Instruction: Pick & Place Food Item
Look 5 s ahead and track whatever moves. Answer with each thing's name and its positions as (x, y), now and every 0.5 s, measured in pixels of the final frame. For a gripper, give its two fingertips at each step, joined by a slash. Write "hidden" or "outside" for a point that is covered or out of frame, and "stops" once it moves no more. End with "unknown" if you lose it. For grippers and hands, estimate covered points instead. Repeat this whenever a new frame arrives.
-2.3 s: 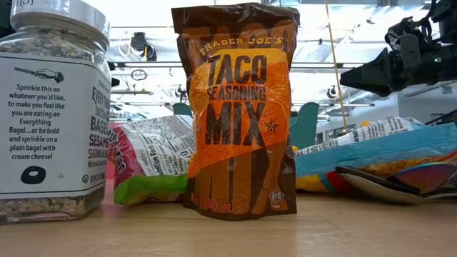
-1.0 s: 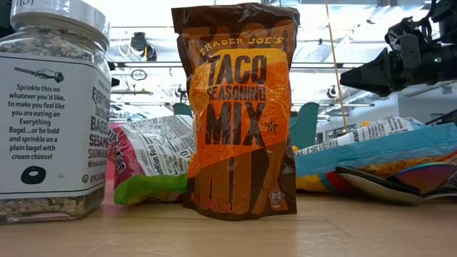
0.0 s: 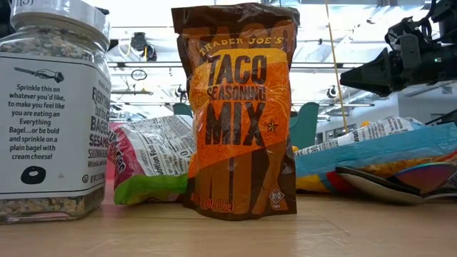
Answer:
spice jar with brown lid: hidden hidden hidden hidden hidden hidden hidden hidden hidden (116, 81) (115, 108)
robot's left gripper: (135, 51)/(126, 25) (141, 71)/(136, 48) (122, 44)/(123, 43) (18, 55)/(24, 52) outside outside outside outside (52, 46)/(74, 17) (111, 78)/(129, 68) (124, 106)/(140, 104)

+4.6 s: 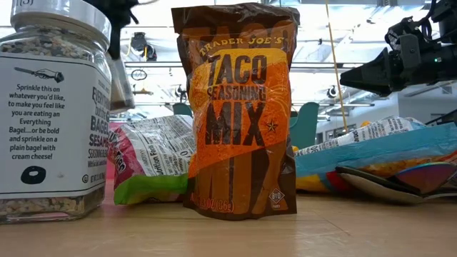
spice jar with brown lid: (116, 81) (114, 115) (122, 139) (143, 141) (154, 140) (161, 145) stops
robot's left gripper: (116, 84)/(134, 75) (124, 112)/(140, 111) (135, 125)/(148, 125) (153, 125)/(167, 121) (164, 123)/(180, 118) (174, 119)/(190, 110) (150, 74)/(166, 58) (156, 18)/outside (120, 4)/outside outside outside

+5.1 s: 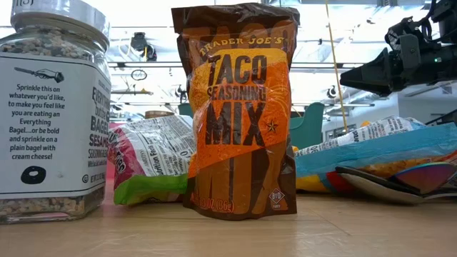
spice jar with purple label: hidden hidden hidden hidden hidden hidden hidden (161, 4) hidden (130, 16) (121, 71)
robot's left gripper: outside outside outside outside outside outside (105, 40)/(121, 16) (164, 30)/(173, 11) outside (135, 14)/(142, 5) (130, 75)/(137, 72)

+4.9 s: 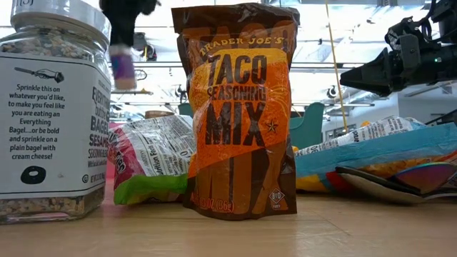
spice jar with purple label: (122, 61) (118, 110) (119, 112) (140, 130) (152, 142) stops
robot's left gripper: (132, 64)/(139, 60) (134, 105)/(142, 102) (138, 107)/(146, 102) (161, 121)/(169, 119) (173, 126)/(184, 124) (174, 106)/(188, 99) (188, 50)/(195, 41) (162, 34)/(165, 22) (158, 48)/(165, 41) (157, 41)/(166, 33) (161, 35)/(166, 25)
robot's right gripper: (348, 83)/(347, 85) (348, 83)/(347, 85) (348, 83)/(347, 85) (348, 83)/(347, 85) (348, 83)/(347, 85) (348, 83)/(347, 85) (348, 83)/(347, 85) (348, 83)/(347, 85) (347, 81)/(347, 84) (346, 57)/(345, 62) (348, 41)/(347, 49)

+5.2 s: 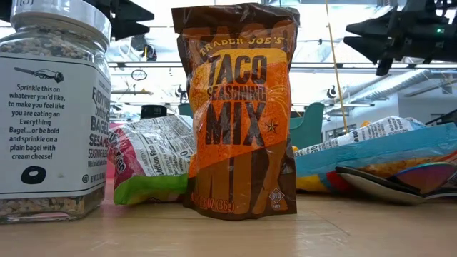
robot's left gripper: (162, 37)/(167, 27) (174, 46)/(180, 37) (180, 57)/(187, 47) (180, 58)/(187, 46) (180, 58)/(187, 47) (180, 63)/(186, 52) (180, 64)/(187, 52) (180, 64)/(187, 51) (180, 64)/(187, 51) (180, 65)/(187, 50) (185, 56)/(186, 36)
robot's right gripper: (349, 35)/(347, 43) outside/(367, 7) outside/(351, 10) outside outside outside outside outside outside outside outside

